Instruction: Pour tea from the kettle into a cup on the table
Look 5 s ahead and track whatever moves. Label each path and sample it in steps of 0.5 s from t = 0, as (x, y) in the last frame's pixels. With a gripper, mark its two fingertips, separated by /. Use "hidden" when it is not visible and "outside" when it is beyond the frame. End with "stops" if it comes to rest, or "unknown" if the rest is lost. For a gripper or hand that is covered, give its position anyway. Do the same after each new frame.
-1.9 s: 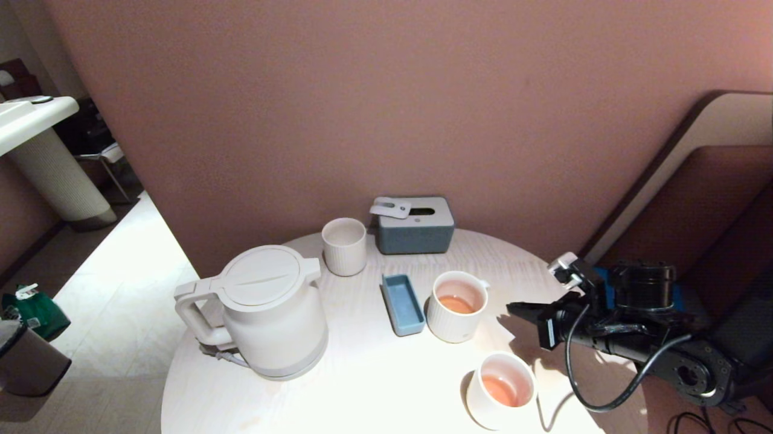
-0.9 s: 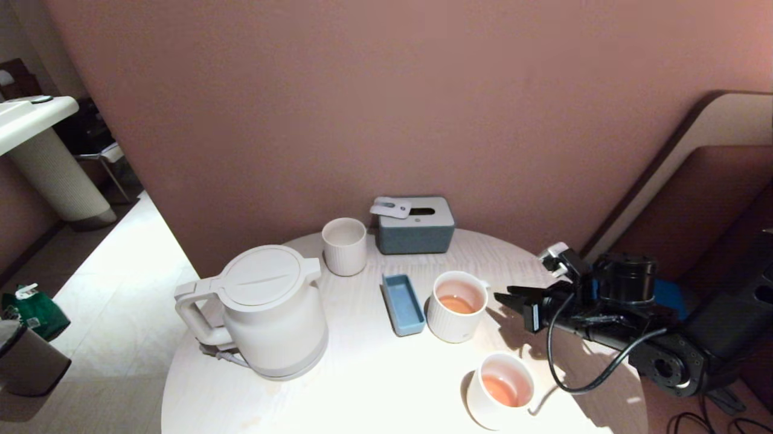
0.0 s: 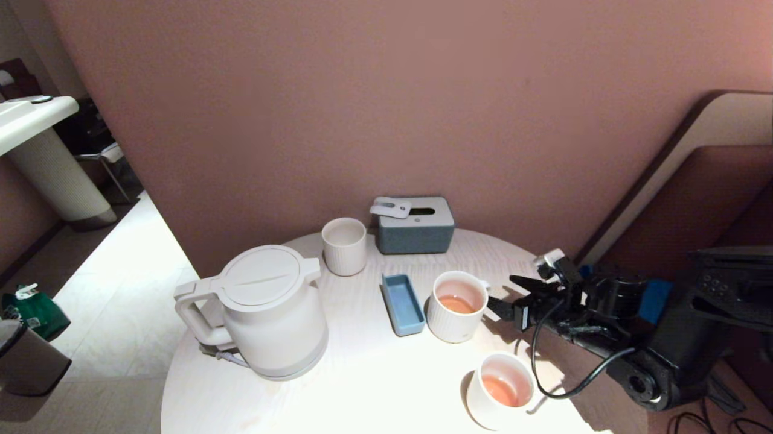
robot's right gripper: (481, 292)/(512, 274) (476, 302)/(508, 282) (473, 293)/(506, 273) (465, 289)/(498, 269) (461, 284)/(494, 265) (462, 276)/(497, 259) (462, 273)/(496, 258) (471, 270)/(481, 265) (476, 270)/(477, 269) (480, 268)/(481, 267) (488, 271)/(490, 270)

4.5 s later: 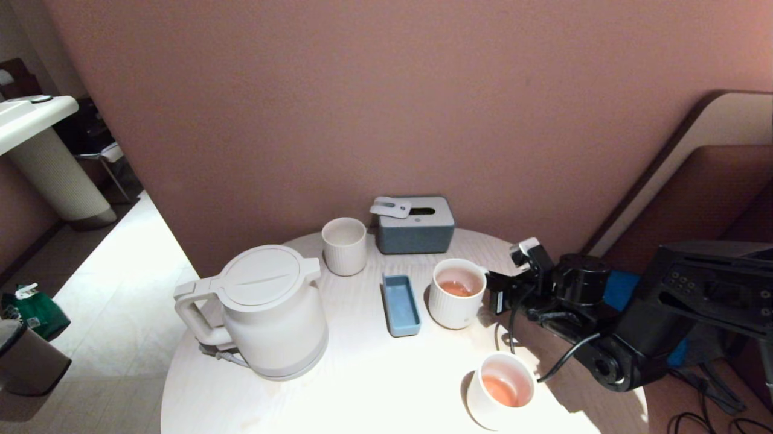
white ribbed mug with handle: (458, 293) (464, 296) (483, 297) (507, 297) (530, 297) (544, 300) (556, 303) (569, 307) stops
robot's right gripper: (479, 269)/(481, 268) (488, 270)/(490, 269) (500, 272)/(502, 271) (526, 272)/(528, 271) (556, 275)/(558, 274) (586, 277)/(589, 276) (596, 285)/(598, 284) stops

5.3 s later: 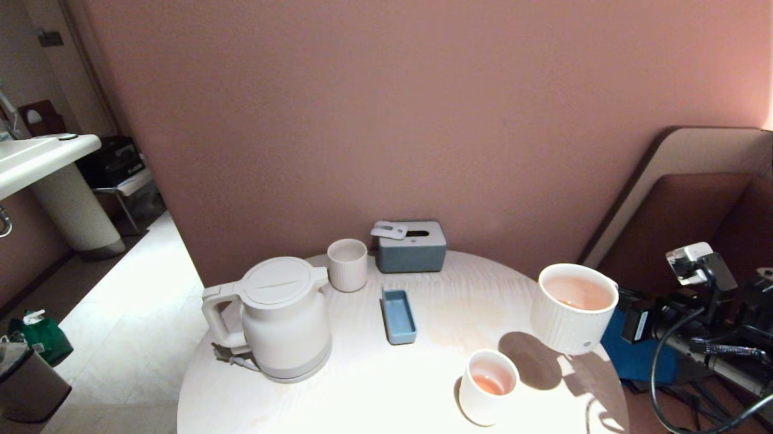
white ribbed mug with handle: (574, 309) (583, 289) (577, 300) (571, 312) (560, 328) (553, 346) (549, 338) (536, 333) (535, 328) stops
robot's right gripper: (600, 281)/(603, 281) (610, 256)/(612, 255) (605, 259)/(607, 258) (595, 269)/(597, 267) (582, 283)/(584, 282) (571, 301)/(573, 299) (568, 289)/(570, 287) (555, 285)/(556, 283) (550, 279)/(552, 276) (547, 275)/(548, 273) (540, 272)/(541, 269)

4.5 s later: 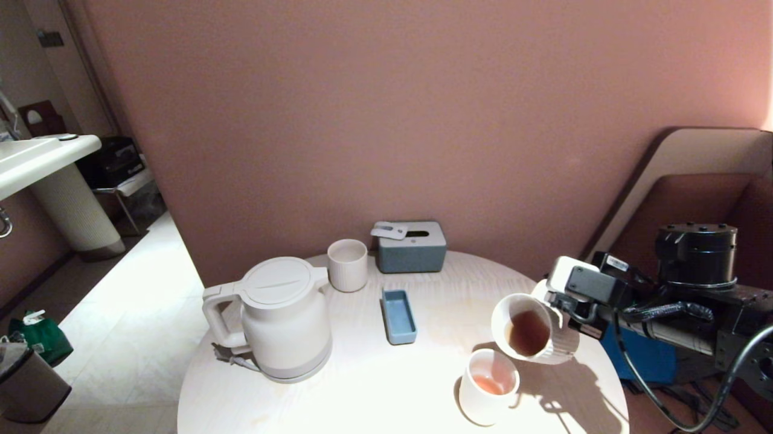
robot's right gripper: (546, 275)/(547, 273) (540, 271)/(541, 268) (533, 261)/(534, 258) (530, 259)/(531, 256) (527, 258)/(527, 255) (526, 267)/(527, 264) (530, 269)/(530, 266) (526, 268)/(526, 265) stops

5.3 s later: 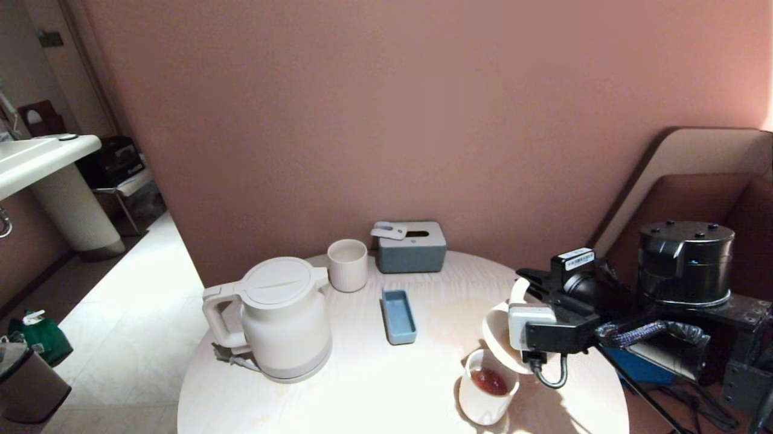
white ribbed mug with handle: (522, 330) (521, 330) (521, 329) (519, 329) (516, 329) (512, 332) (509, 333) (514, 329) (519, 324) (523, 320) (541, 295)
robot's right gripper: (521, 270)/(521, 267) (518, 271)/(518, 268) (518, 270)/(518, 267) (516, 268)/(516, 265) (511, 270)/(511, 267) (508, 273)/(508, 270) (504, 276)/(504, 273) (511, 271)/(511, 268) (535, 276)/(536, 273) (545, 272)/(547, 270) (571, 253)/(573, 251)

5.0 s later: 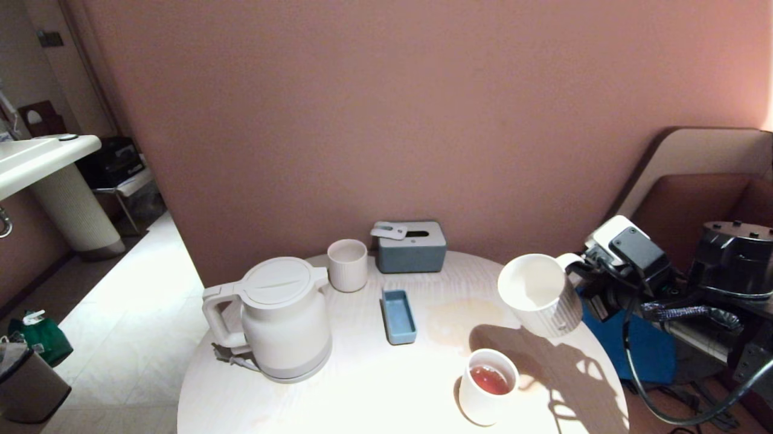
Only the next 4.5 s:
white ribbed mug with handle: (541, 295) (520, 264) (489, 260) (482, 265) (474, 276) (470, 284) (467, 289) (482, 283) stops
robot's right gripper: (571, 253)/(573, 251) (558, 232)/(561, 231) (527, 239)/(530, 239) (514, 248)/(516, 247) (508, 258)/(510, 257) (502, 269)/(504, 268) (498, 273)/(501, 272) (512, 268)/(514, 268) (512, 276)/(514, 276) (503, 269)/(505, 268)

